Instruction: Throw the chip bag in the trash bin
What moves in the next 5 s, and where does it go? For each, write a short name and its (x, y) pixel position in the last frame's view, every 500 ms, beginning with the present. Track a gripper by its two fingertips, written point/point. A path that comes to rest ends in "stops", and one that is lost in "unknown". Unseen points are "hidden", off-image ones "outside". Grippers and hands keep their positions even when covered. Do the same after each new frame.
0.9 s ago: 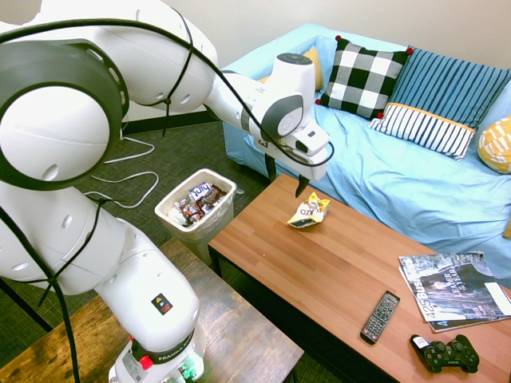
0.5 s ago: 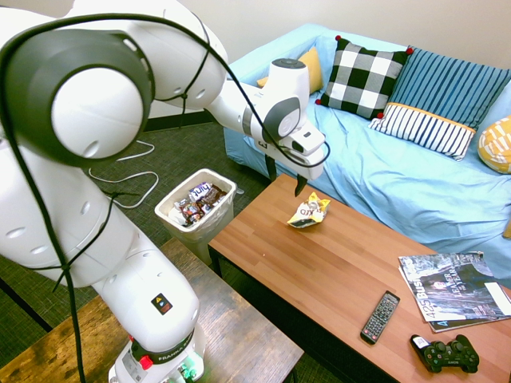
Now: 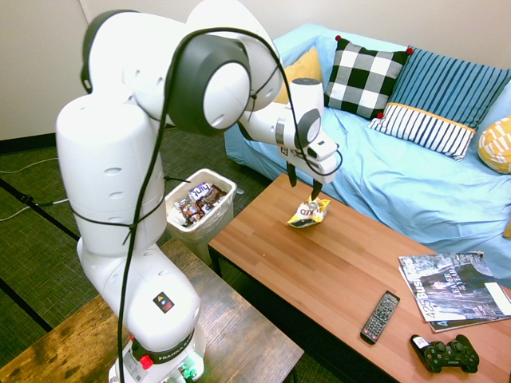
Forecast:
yellow chip bag: (310, 211) (310, 211) (310, 213) (310, 216) (310, 218) (311, 219) (304, 200) (268, 184) (216, 178) (191, 178) (185, 202)
gripper: (313, 197)/(295, 184) (314, 205)/(297, 193) (313, 216)/(299, 205) (311, 222)/(297, 210) (308, 223)/(297, 213) (306, 224)/(298, 216) (301, 210)/(300, 209) (253, 174)/(253, 174) (195, 174)/(195, 174) (182, 183)/(182, 183) (184, 181)/(181, 181)

